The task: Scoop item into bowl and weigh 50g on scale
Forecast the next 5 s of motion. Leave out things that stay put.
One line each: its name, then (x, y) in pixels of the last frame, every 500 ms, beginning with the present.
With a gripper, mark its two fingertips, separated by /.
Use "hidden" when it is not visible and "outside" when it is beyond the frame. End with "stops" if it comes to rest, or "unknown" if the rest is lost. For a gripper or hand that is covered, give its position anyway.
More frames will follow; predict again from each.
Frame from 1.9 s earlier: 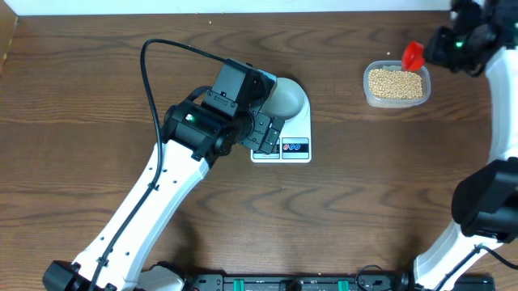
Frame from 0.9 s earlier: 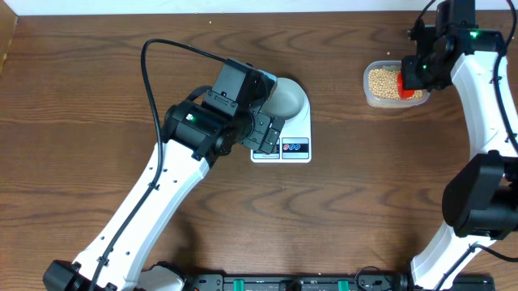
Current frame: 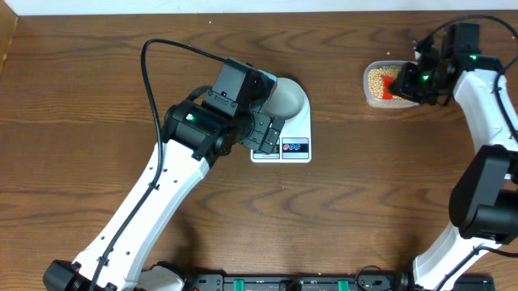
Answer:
red measuring scoop: (389, 87) (397, 87) (403, 83) (398, 66) (378, 49) (348, 53) (310, 70) (301, 82) (297, 83) (293, 84) (289, 84)
robot's right gripper: (390, 89)/(390, 89) (410, 88)/(410, 88) (421, 86)/(421, 86) (420, 67)/(420, 67) (397, 52)/(397, 52) (367, 53)/(367, 53) (333, 69)/(333, 69) (321, 81)/(321, 81) (313, 82)/(313, 82) (303, 83)/(303, 83) (304, 85)/(304, 85)

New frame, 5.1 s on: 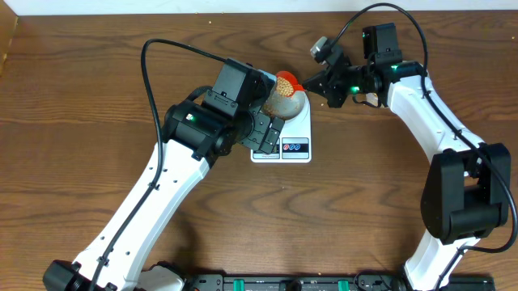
red measuring scoop: (288, 84) (288, 80) (287, 77) (286, 74) (288, 72) (304, 42) (344, 47) (389, 65) (410, 79) (413, 84) (406, 80)
robot's right gripper: (304, 85)/(304, 85) (304, 82)/(304, 82) (304, 80)/(304, 80) (304, 78)/(304, 78) (307, 73)/(307, 73) (318, 48)/(318, 48) (399, 36)/(399, 36) (403, 72)/(403, 72) (437, 75)/(437, 75) (422, 79)/(422, 79) (410, 77)/(410, 77)

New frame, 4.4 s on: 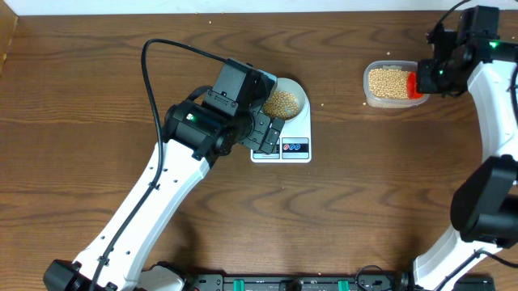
red measuring scoop: (414, 85) (408, 81) (404, 77) (411, 75) (412, 70) (370, 66) (324, 66) (300, 78) (289, 89) (286, 86) (283, 78)
robot's right gripper: (421, 81)/(421, 81) (412, 77)/(412, 77) (422, 76)/(422, 76) (439, 80)/(439, 80) (436, 73)/(436, 73) (389, 65)/(389, 65) (341, 65)/(341, 65) (311, 76)/(311, 76) (301, 90)/(301, 90) (300, 87)/(300, 87) (298, 78)/(298, 78)

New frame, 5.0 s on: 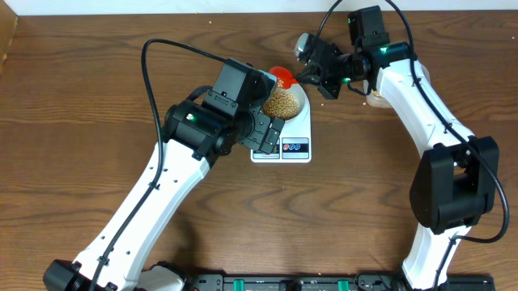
red measuring scoop: (283, 78) (286, 74) (289, 70) (292, 65) (300, 53) (311, 36) (395, 48) (418, 65) (408, 73) (394, 79) (399, 75)
robot's right gripper: (298, 78)/(298, 78) (304, 86)/(304, 86) (305, 72)/(305, 72) (309, 68)/(309, 68) (309, 65)/(309, 65) (327, 41)/(327, 41) (419, 46)/(419, 46) (431, 68)/(431, 68) (417, 79)/(417, 79) (405, 78)/(405, 78) (425, 77)/(425, 77)

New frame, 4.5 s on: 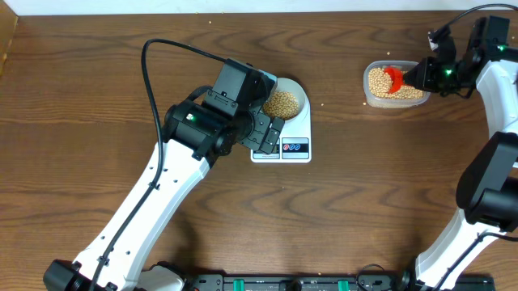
red measuring scoop: (394, 79) (399, 75) (404, 71) (384, 70) (349, 71) (313, 73) (294, 79) (288, 83) stops
robot's right gripper: (405, 78)/(405, 78) (425, 77)/(425, 77) (428, 74)/(428, 74) (414, 68)/(414, 68) (377, 64)/(377, 64) (331, 71)/(331, 71) (310, 79)/(310, 79) (303, 83)/(303, 83) stops

